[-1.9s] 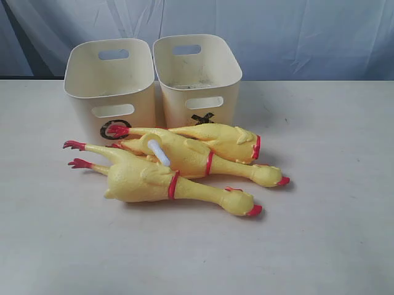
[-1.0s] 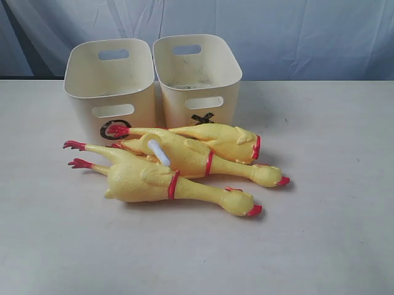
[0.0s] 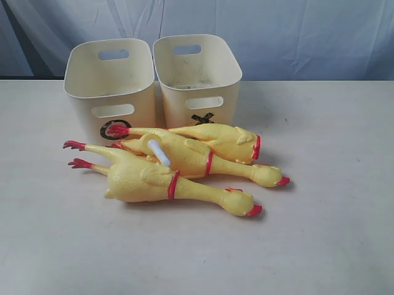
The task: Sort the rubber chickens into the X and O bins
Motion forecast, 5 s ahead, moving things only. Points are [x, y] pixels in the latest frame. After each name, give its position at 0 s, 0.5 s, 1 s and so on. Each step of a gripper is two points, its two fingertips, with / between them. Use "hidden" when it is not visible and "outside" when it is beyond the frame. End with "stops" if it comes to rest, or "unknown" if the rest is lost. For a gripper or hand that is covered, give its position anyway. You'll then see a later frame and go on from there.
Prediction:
rubber chicken head with white tube: [143, 146] [143, 146] [143, 146] [143, 146] [143, 146] [143, 146] [143, 146] [143, 146] [143, 146] [146, 140] [145, 137]
robot's left gripper: outside outside outside outside outside outside [74, 111]/[83, 122] [149, 145]/[156, 174] [188, 172]/[189, 204] [200, 165]/[201, 203] [202, 176]/[197, 212]

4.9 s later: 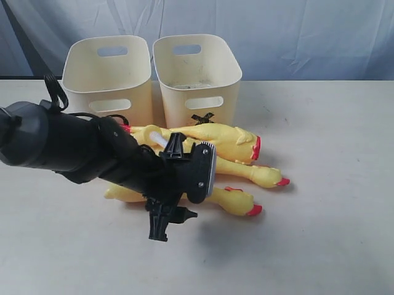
yellow rubber chicken: [157, 183] [157, 183] [155, 182] [153, 182] [151, 184] [149, 189] [143, 195] [132, 201] [134, 205] [140, 198] [134, 149]
yellow rubber chicken: [196, 157] [195, 157] [192, 158] [189, 159] stops
robot's left gripper: [201, 178]/[195, 215] [203, 176]/[198, 211] [197, 167]/[199, 198] [189, 175]/[190, 205] [198, 185]/[197, 215] [196, 190]/[195, 219] [190, 204]/[190, 218] [189, 197]/[190, 210] [189, 194]/[193, 206] [204, 185]/[209, 199] [205, 135]/[211, 148]

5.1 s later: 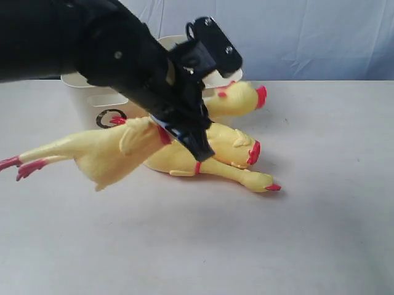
yellow rubber chicken: [132, 137] [77, 79] [26, 31] [16, 23] [5, 15] [6, 9] [20, 6] [34, 5] [48, 3] [72, 5] [97, 18]
robot's left gripper: [196, 116]/[203, 128] [122, 24]/[134, 29] outside outside outside outside outside outside outside outside outside

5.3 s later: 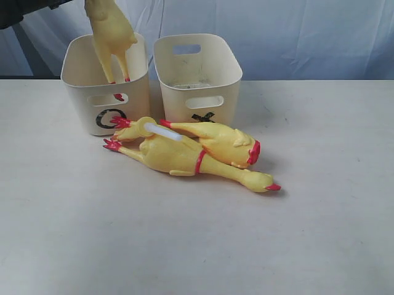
yellow rubber chicken: [111, 28] [115, 44] [114, 54] [112, 63] [107, 68] [103, 70] [101, 71] [99, 71] stops
rubber chicken head with white tube: [143, 130] [143, 131] [141, 135] [139, 140] stops
robot's left gripper: outside outside [106, 16]/[112, 10] [104, 22]/[111, 16] [97, 29]/[106, 24] [90, 33]/[104, 28] [85, 35]/[100, 32] [79, 37]/[102, 35] [70, 27]/[95, 27] [76, 33]/[86, 33] [90, 17]/[92, 18]

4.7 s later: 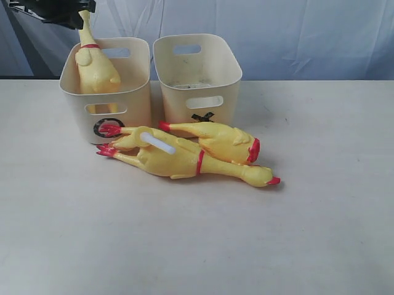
robot's left gripper: [78, 26]/[84, 26] [100, 32]/[100, 32] [98, 59]/[99, 59] [34, 99]/[34, 99] outside outside outside outside outside outside outside
robot's right gripper: outside outside outside outside outside outside outside [367, 135]/[367, 135] [263, 106]/[263, 106] [195, 129]/[214, 122] [155, 132]/[181, 130]

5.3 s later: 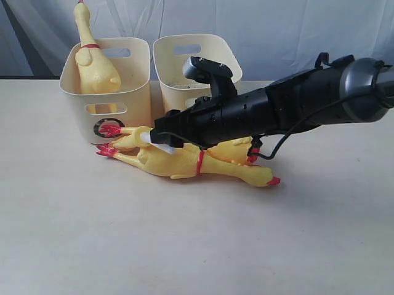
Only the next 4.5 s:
yellow rubber chicken: [185, 160] [185, 160] [185, 160] [185, 160] [183, 161] [180, 163] [178, 167] stops
rubber chicken head with white tube: [139, 140] [139, 140] [139, 140] [138, 141] [129, 145] [118, 150] [113, 149] [108, 139] [121, 150] [124, 137]
robot's right gripper: [149, 138]/[175, 138] [146, 144]/[166, 144] [145, 149]/[164, 150] [147, 151]/[159, 152] [149, 152]/[155, 153] [139, 157]/[145, 158] [134, 145]/[141, 149] [131, 121]/[137, 129] [149, 141]/[156, 147] [151, 123]/[158, 129]

